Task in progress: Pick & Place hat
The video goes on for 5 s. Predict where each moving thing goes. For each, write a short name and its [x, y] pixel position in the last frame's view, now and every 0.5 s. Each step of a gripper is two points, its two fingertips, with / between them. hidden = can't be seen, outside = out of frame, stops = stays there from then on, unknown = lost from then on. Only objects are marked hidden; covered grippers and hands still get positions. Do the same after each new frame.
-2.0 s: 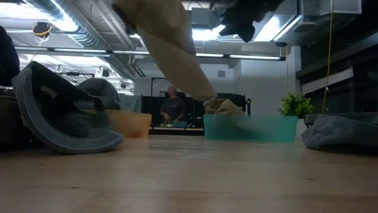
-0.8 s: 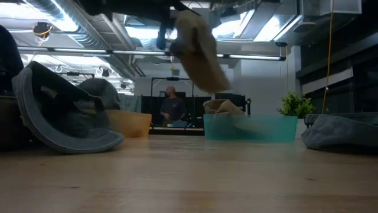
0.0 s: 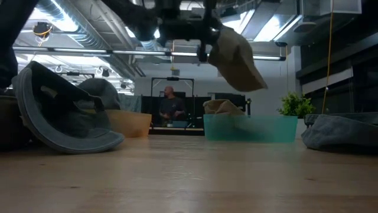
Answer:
tan baseball cap: [236, 59] [245, 84] [252, 88] [248, 95] [245, 103] [242, 111] stops
robot's left gripper: [232, 29]/[232, 28] [244, 53]/[245, 52] [250, 56]/[250, 56] [239, 90]/[240, 89] [227, 105]/[230, 102] [228, 96]/[232, 87] [223, 74]/[227, 66] [203, 56]/[207, 48] [173, 44]/[176, 33] [130, 1]/outside [45, 33]/[21, 19]
robot's right gripper: outside outside outside outside/[205, 3] outside/[203, 2] outside/[204, 3] outside/[204, 4] outside/[204, 1] outside outside [228, 13]/[223, 27]

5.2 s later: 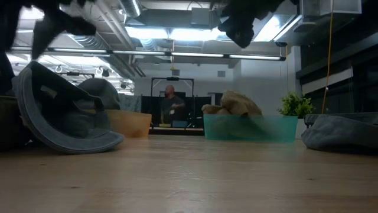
gray baseball cap: [64, 111] [62, 113] [61, 114] [59, 115] [89, 96] [120, 77] [150, 58] [148, 65] [146, 72] [157, 80] [161, 76]
robot's left gripper: [34, 60]/[10, 52] [33, 76]/[8, 70] [31, 80]/[16, 77] [21, 89]/[14, 87] [81, 38]/[81, 37] [137, 23]/[137, 22] [143, 16]/[143, 15] [131, 14]/[131, 13] [140, 31]/[141, 21] [137, 39]/[141, 27] [124, 43]/[130, 35]
robot's right gripper: [224, 16]/[220, 30] [223, 15]/[219, 29] [222, 14]/[218, 28] [222, 14]/[218, 28] [220, 9]/[216, 23] outside/[196, 3] [190, 9]/[188, 32] [193, 18]/[192, 19] [192, 22]/[192, 23] [192, 39]/[192, 40] [190, 38]/[191, 39]

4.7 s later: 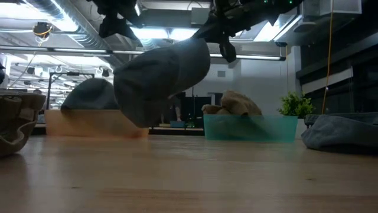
gray baseball cap: [159, 79] [161, 73] [156, 63] [156, 63] [157, 66] [159, 61] [160, 58] [158, 58] [160, 56] [161, 50] [155, 38]
robot's left gripper: [136, 38]/[140, 28] [110, 50]/[117, 46] [109, 47]/[118, 42] [122, 49]/[130, 40] [103, 50]/[112, 40] [112, 50]/[121, 42] [124, 60]/[129, 48] [122, 58]/[128, 47] [133, 55]/[137, 42] [137, 36]/[137, 35] outside
robot's right gripper: [191, 39]/[191, 40] [190, 37]/[190, 38] [188, 31]/[188, 32] [187, 28]/[187, 29] [187, 28]/[187, 29] [189, 26]/[189, 27] stops

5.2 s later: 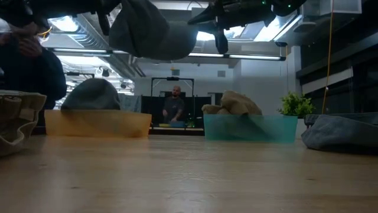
gray baseball cap: [151, 32] [133, 40] [132, 53] [149, 44] [150, 37] [151, 34] [149, 35] [149, 43] [158, 54] [167, 64] [170, 69]
robot's left gripper: outside [134, 2]/[134, 1] [138, 19]/[138, 18] [155, 9]/[155, 9] outside [157, 1]/[157, 1] outside [156, 16]/[156, 12] [147, 28]/[149, 17] [157, 39]/[161, 25] [167, 51]/[172, 32]
robot's right gripper: [188, 24]/[189, 28] [198, 47]/[199, 55] [182, 15]/[183, 24] [161, 12]/[164, 21] [160, 14]/[165, 23] outside/[160, 8] [153, 11]/[157, 17] [161, 27]/[161, 27] [173, 41]/[173, 41] [177, 49]/[177, 49] [178, 52]/[178, 52]

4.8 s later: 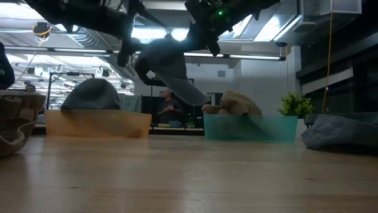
gray baseball cap: [169, 69] [170, 69] [170, 69] [167, 64] [137, 55] [128, 56] [123, 59] [116, 74] [113, 85] [111, 88] [107, 85]
gray baseball cap: [94, 104] [94, 104] [94, 104] [94, 104] [94, 104] [94, 104] [94, 104] [94, 107] [93, 114] [92, 116] [92, 118]
robot's left gripper: [162, 47]/[167, 28] [171, 60]/[176, 42] [172, 53]/[174, 49] [167, 24]/[167, 23] [146, 18]/[146, 18] [138, 24]/[138, 24] [129, 27]/[129, 26] [118, 47]/[118, 47] [112, 64]/[112, 64] [106, 70]/[106, 70] [109, 63]/[108, 63]
robot's right gripper: [178, 51]/[178, 51] [177, 52]/[178, 52] [175, 48]/[175, 49] [176, 45]/[176, 45] [180, 26]/[179, 40] [179, 27]/[179, 41] [178, 32]/[178, 44] [177, 40]/[179, 50] [176, 39]/[178, 49] stops

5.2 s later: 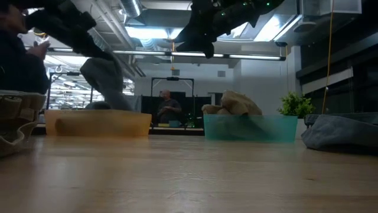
gray baseball cap: [106, 82] [103, 79] [105, 87] [99, 89] [97, 95] [96, 102] stops
robot's left gripper: [110, 58]/[110, 58] [109, 51]/[109, 51] [108, 65]/[108, 65] [101, 73]/[100, 73] [101, 80]/[101, 80] [94, 90]/[94, 90] [94, 92]/[94, 92] [96, 84]/[99, 81] [114, 46]/[117, 39] [118, 5]/outside [70, 12]/outside
robot's right gripper: [175, 42]/[177, 49] [177, 47]/[181, 54] [178, 47]/[181, 54] [178, 47]/[181, 54] [178, 48]/[181, 55] [178, 49]/[181, 55] [179, 49]/[182, 55] [180, 51]/[183, 57] [180, 51]/[183, 57] [176, 40]/[177, 49] [191, 45]/[189, 56]

